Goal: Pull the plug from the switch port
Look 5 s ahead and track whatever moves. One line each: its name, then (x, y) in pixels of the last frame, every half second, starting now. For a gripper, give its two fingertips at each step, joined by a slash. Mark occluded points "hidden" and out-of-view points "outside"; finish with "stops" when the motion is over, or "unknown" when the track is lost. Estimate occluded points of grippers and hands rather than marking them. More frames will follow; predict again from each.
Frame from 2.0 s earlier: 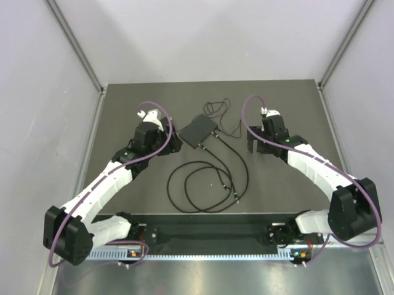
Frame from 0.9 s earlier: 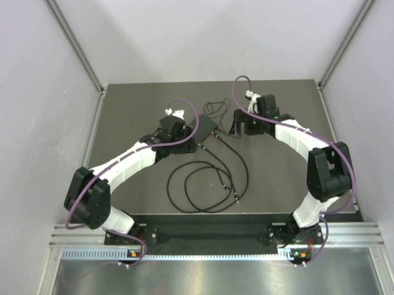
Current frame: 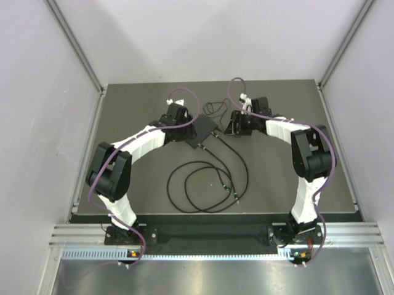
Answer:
black network switch: (198, 131) (198, 131) (193, 135) (189, 138) stops
thin black power cord: (217, 116) (217, 116) (215, 124) (214, 130) stops
black ethernet cable: (219, 181) (219, 181) (204, 190) (195, 195) stops
black ethernet cable: (203, 181) (203, 181) (186, 185) (176, 188) stops
robot's left gripper: (187, 137)/(197, 135) (189, 130)/(198, 128) (186, 123)/(196, 121) (191, 129)/(197, 128) (191, 135)/(197, 133) (192, 136)/(198, 134) (193, 136)/(199, 134) (186, 137)/(200, 135) (182, 139)/(195, 139) (185, 138)/(198, 138) (185, 138)/(200, 142)
robot's right gripper: (225, 134)/(233, 134) (219, 139)/(226, 139) (203, 153)/(209, 152) (217, 145)/(227, 144) (206, 133)/(211, 133) (224, 129)/(228, 129) (215, 132)/(222, 130) (208, 137)/(214, 135) (207, 142)/(211, 141) (208, 141)/(210, 140) (208, 141)/(208, 141)

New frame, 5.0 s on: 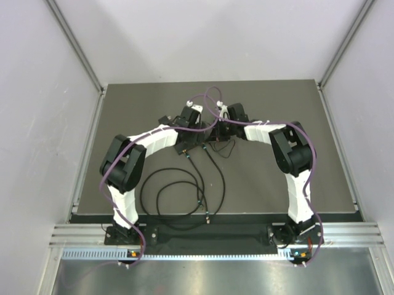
robot's left gripper: (186, 138)/(201, 142) (189, 135)/(203, 138) (191, 135)/(205, 139) (190, 135)/(204, 139) (190, 134)/(204, 137) (191, 133)/(205, 136) (192, 130)/(205, 131) (188, 133)/(202, 133) (181, 139)/(197, 144) (191, 136)/(203, 147) (196, 136)/(206, 145)

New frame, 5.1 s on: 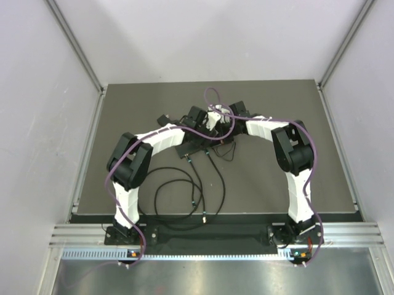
thin black power cord: (217, 132) (218, 132) (220, 132) (223, 131) (235, 127) (243, 127) (239, 126) (233, 125) stops
robot's left gripper: (196, 135)/(207, 145) (199, 135)/(208, 142) (199, 133)/(207, 139) (192, 130)/(202, 138) (191, 125)/(203, 132) (184, 129)/(198, 134) (181, 131)/(195, 135) (173, 129)/(187, 132) (175, 127)/(187, 129) (176, 133)/(188, 135) (177, 133)/(189, 136)
robot's right gripper: (211, 147)/(211, 147) (211, 145)/(211, 145) (217, 145)/(217, 145) (222, 144)/(222, 144) (250, 131)/(250, 131) (287, 128)/(288, 129) (268, 132)/(283, 133) (251, 107)/(269, 106) (208, 134)/(215, 135) (204, 135)/(208, 136) (202, 140)/(205, 141)

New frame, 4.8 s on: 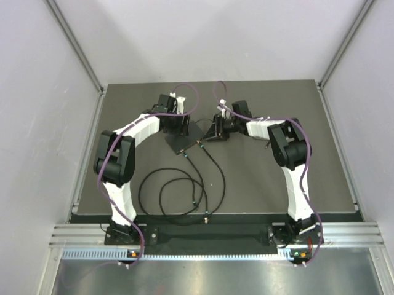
black ethernet cable: (195, 192) (195, 192) (195, 192) (195, 192) (195, 192) (195, 192) (195, 193) (195, 195) (197, 194) (210, 189) (213, 190)
robot's left gripper: (176, 133)/(188, 135) (177, 134)/(190, 136) (179, 134)/(192, 138) (179, 134)/(192, 138) (179, 133)/(192, 138) (179, 133)/(191, 137) (180, 133)/(192, 137) (179, 137)/(192, 142) (177, 137)/(191, 142) (172, 132)/(186, 136) (166, 137)/(181, 140)
robot's right gripper: (203, 139)/(207, 141) (199, 142)/(203, 144) (198, 143)/(199, 144) (197, 142)/(199, 144) (198, 142)/(199, 143) (199, 143)/(200, 144) (199, 145)/(201, 145) (202, 147)/(203, 148) (211, 151)/(212, 152) (247, 131)/(249, 131) (251, 134)/(263, 133)

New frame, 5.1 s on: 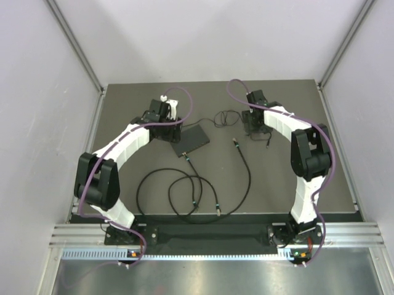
robot's left gripper: (165, 137)/(180, 140) (162, 136)/(177, 138) (163, 139)/(176, 140) (167, 142)/(179, 143) (168, 145)/(179, 146) (168, 147)/(179, 147) (169, 147)/(179, 147) (167, 138)/(179, 138) (165, 130)/(177, 132) (166, 137)/(177, 139) (167, 137)/(177, 139)
robot's right gripper: (250, 134)/(264, 133) (220, 131)/(229, 130) (190, 148)/(197, 150) (186, 150)/(190, 152) (186, 154)/(190, 156) (184, 154)/(187, 156) (183, 154)/(186, 156) (185, 155)/(190, 158) (183, 153)/(189, 157) (183, 154)/(188, 157) (182, 154)/(185, 157)

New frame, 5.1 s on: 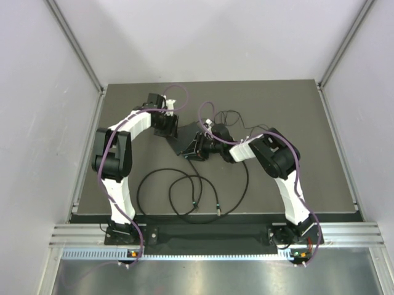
black ethernet cable: (173, 187) (173, 187) (173, 187) (173, 187) (174, 187) (174, 187) (175, 187) (177, 188) (179, 188) stops
robot's left gripper: (168, 137)/(177, 139) (168, 137)/(178, 139) (168, 137)/(177, 138) (169, 137)/(178, 138) (169, 137)/(178, 138) (169, 136)/(178, 138) (171, 136)/(180, 138) (172, 136)/(180, 137) (175, 137)/(183, 138) (167, 140)/(181, 142) (174, 138)/(189, 142)
robot's right gripper: (182, 154)/(185, 157) (183, 155)/(185, 157) (183, 154)/(185, 157) (183, 153)/(185, 155) (184, 152)/(185, 154) (184, 153)/(184, 154) (185, 154)/(186, 155) (186, 154)/(188, 154) (190, 153)/(191, 154) (192, 155)/(193, 156) (193, 157)/(195, 158)

